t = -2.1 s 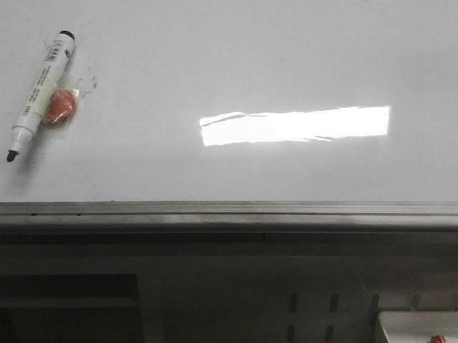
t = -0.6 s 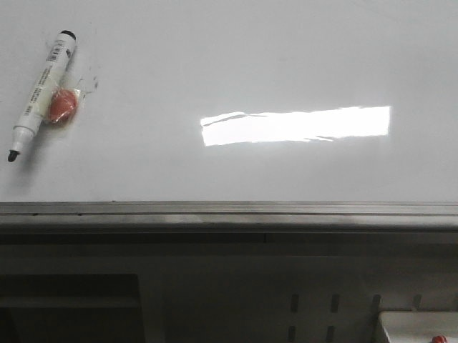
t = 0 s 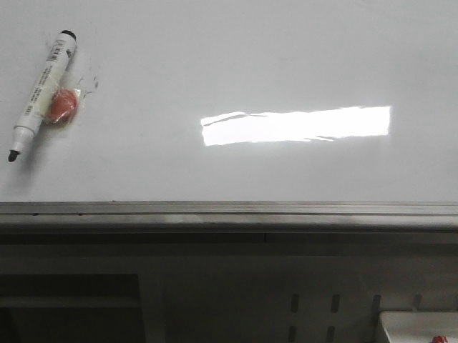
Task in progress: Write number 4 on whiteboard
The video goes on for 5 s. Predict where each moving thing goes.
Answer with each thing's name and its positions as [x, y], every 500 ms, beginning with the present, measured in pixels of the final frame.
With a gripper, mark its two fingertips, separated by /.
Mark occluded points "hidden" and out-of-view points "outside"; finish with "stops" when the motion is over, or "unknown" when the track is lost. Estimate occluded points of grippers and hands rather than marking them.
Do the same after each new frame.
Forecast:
white marker with taped red magnet: [45, 96] [45, 96] [45, 96] [45, 96] [46, 96] [67, 96] [76, 68] [100, 82] [104, 80] [110, 53] [148, 8]
robot's left gripper: outside outside outside outside [50, 97]/[89, 97] [72, 119]/[81, 120] [74, 66]/[80, 75] [105, 100]/[108, 114] [109, 105]/[112, 119] [58, 59]/[79, 93] outside
robot's right gripper: outside outside outside outside outside outside [372, 26]/[394, 36] outside/[221, 0] [148, 22]/[167, 24] outside outside

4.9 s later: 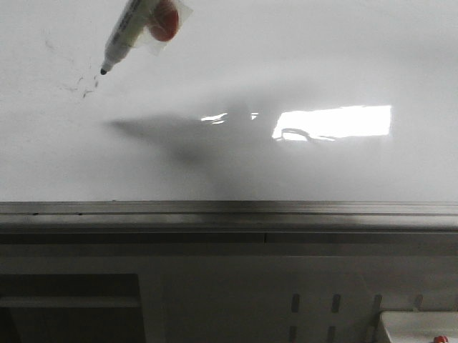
white marker with taped red magnet: [148, 3] [149, 27] [150, 51] [219, 38] [195, 3] [176, 43] [147, 113] [99, 86] [95, 70] [45, 118] [49, 112]
robot's left gripper: outside outside outside outside outside outside outside/[2, 39] [98, 66]/[119, 102] [113, 81]/[120, 90] [67, 131]/[77, 128] [71, 127]/[80, 123]
robot's right gripper: outside outside [165, 24]/[177, 23] [275, 21]/[285, 21] outside [204, 23]/[216, 23] [188, 73]/[200, 71] [121, 32]/[138, 32] [99, 13]/[142, 14] outside outside

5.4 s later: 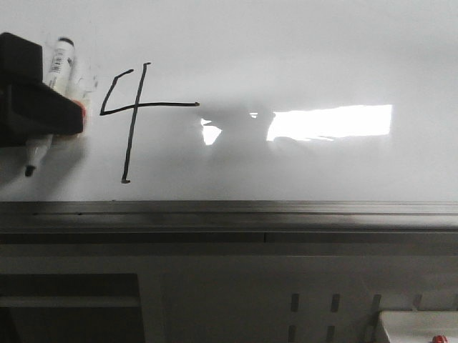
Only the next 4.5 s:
robot's left gripper: [65, 116]/[92, 106] outside outside outside outside outside outside stops

